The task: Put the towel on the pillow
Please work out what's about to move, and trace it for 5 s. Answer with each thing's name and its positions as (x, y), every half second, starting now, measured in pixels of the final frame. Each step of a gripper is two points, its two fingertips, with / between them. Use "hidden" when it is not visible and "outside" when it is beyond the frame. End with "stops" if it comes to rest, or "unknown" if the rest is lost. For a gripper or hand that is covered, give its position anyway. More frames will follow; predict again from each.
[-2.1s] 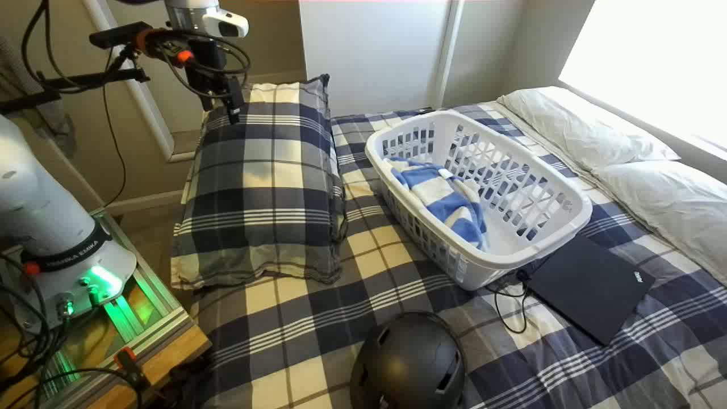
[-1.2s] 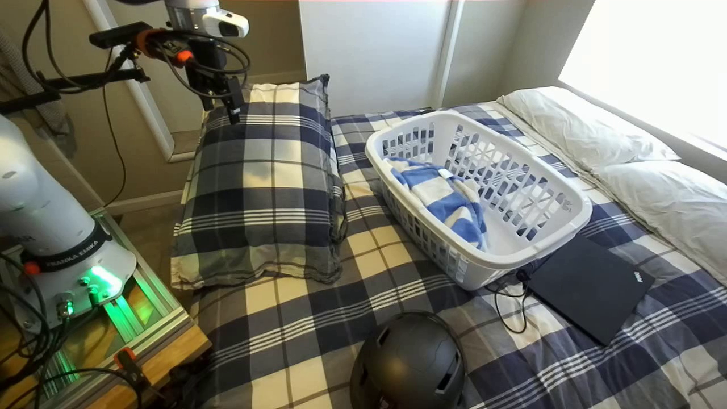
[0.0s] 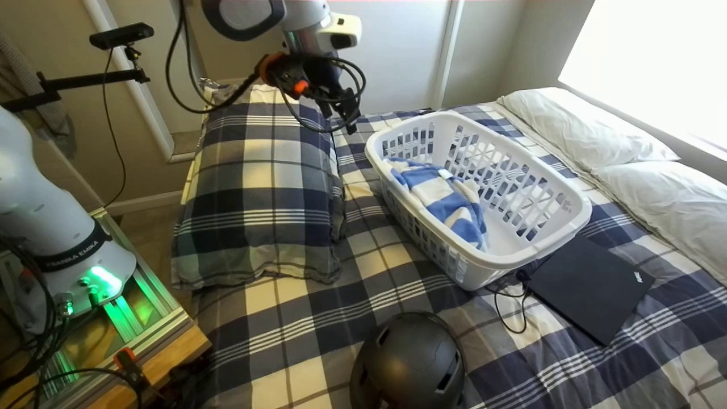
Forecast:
blue and white striped towel: (441, 201) (441, 201) (441, 201) (441, 201) (441, 201) (441, 201) (441, 201) (441, 200) (443, 181) (437, 174) (429, 171)
gripper: (352, 132)/(329, 118) (363, 136)/(343, 120) (365, 137)/(344, 121) (395, 163)/(372, 144) (413, 181)/(394, 163) (422, 179)/(403, 164) (419, 190)/(405, 179) (418, 181)/(413, 178) (425, 136)/(423, 135) (392, 81)/(389, 80) (393, 90)/(389, 89)

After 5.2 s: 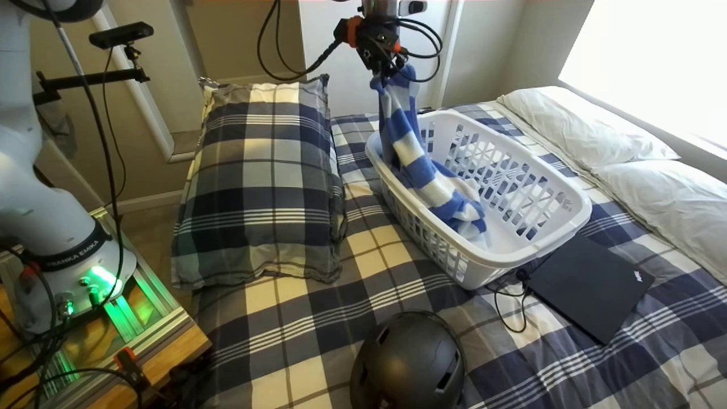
blue and white striped towel: (426, 170) (402, 150) (373, 122) (359, 119) (349, 118) (350, 119) (354, 122) (353, 122) (340, 112) (327, 112) (316, 112)
gripper: (385, 88)/(382, 87) (322, 46)/(318, 45) outside outside outside outside outside (265, 11)/(262, 11) (239, 8)/(236, 7) (198, 17)/(194, 16) (163, 42)/(150, 36)

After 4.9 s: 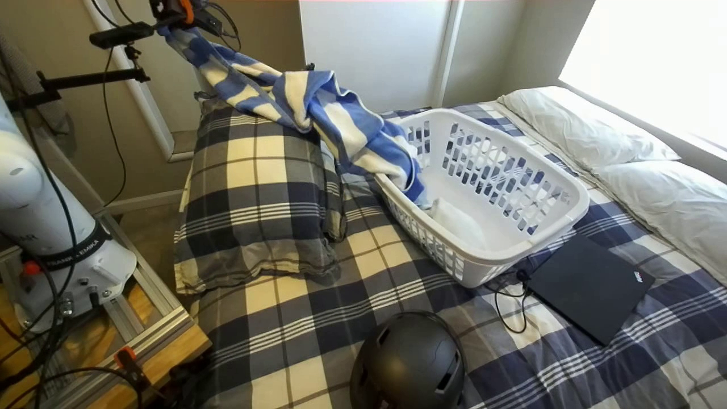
gripper: (167, 32)/(159, 28) (167, 45)/(137, 28) (163, 8)/outside (169, 8)/outside (248, 43)/(213, 22) (314, 86)/(290, 65) (344, 113)/(327, 92) (349, 112)/(333, 90) (383, 142)/(380, 116) (385, 171)/(393, 149) (397, 176)/(406, 155)

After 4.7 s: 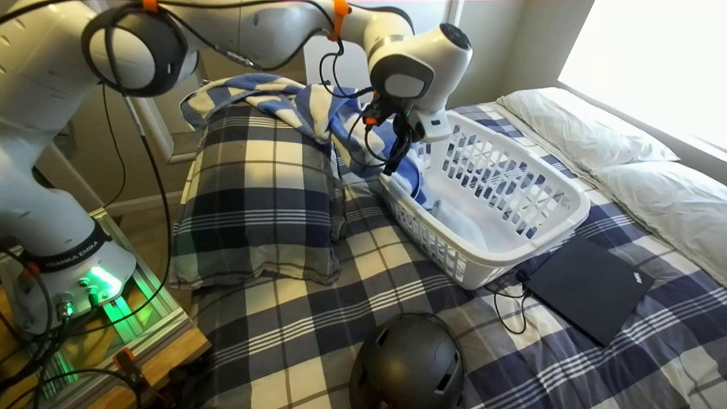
blue and white striped towel: (319, 124) (319, 124) (319, 124) (319, 124) (320, 125) (321, 123) (321, 119) (321, 115) (320, 113) stops
gripper: (387, 174)/(396, 153) (401, 175)/(410, 153) (403, 173)/(411, 150) (401, 175)/(408, 153) (396, 177)/(399, 164) (396, 160)/(396, 159) (375, 105)/(375, 104) (326, 68)/(327, 67) (323, 68)/(323, 66) (286, 43)/(286, 42) (244, 21)/(244, 20)

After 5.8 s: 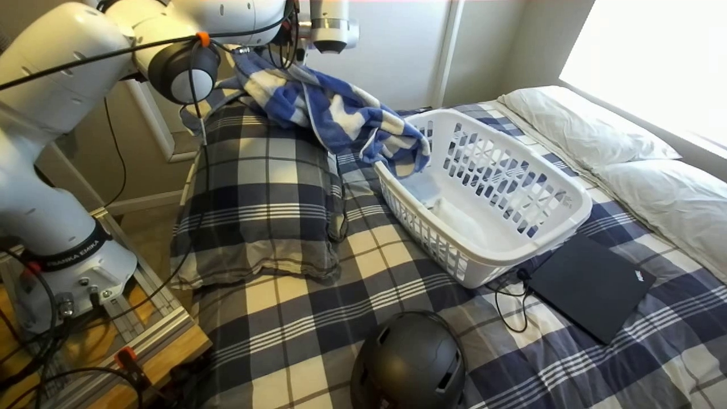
blue and white striped towel: (311, 107) (310, 106) (299, 103) (285, 99) (259, 96) (224, 92) (194, 90) (185, 93) (183, 94) (185, 96) (204, 103)
plaid pillow: (254, 184) (254, 183) (249, 181) (244, 179) (234, 177) (220, 175) (210, 173) (210, 173) (210, 173) (210, 173) (216, 174)
gripper: (226, 32)/(226, 31) (227, 34)/(227, 33) (209, 32)/(209, 31) (180, 14)/(181, 14) outside outside outside outside/(79, 19) (27, 4)/(86, 22) (36, 12)/(94, 28) (83, 46)/(139, 55)

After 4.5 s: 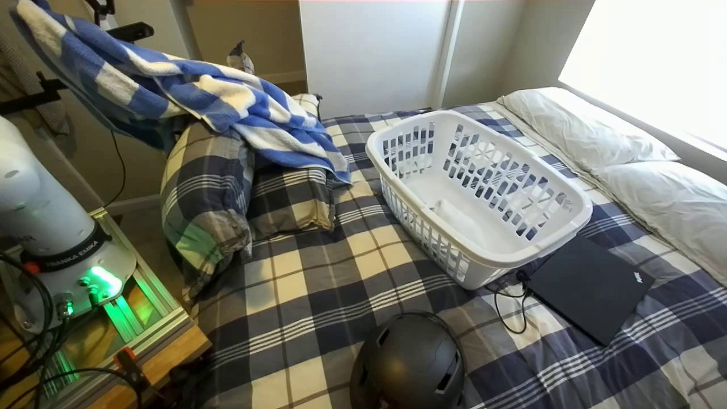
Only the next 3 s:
blue and white striped towel: (185, 97) (205, 104) (226, 111) (252, 115) (265, 122) (269, 140) (273, 156)
plaid pillow: (210, 173) (216, 175) (223, 177) (234, 181) (239, 183) (242, 185) (244, 186)
gripper: (39, 14)/(97, 30) (86, 47)/(141, 56) (143, 65)/(190, 62) (188, 64)/(227, 51) (241, 58)/(275, 41) (234, 51)/(271, 41) (144, 42)/(191, 39)

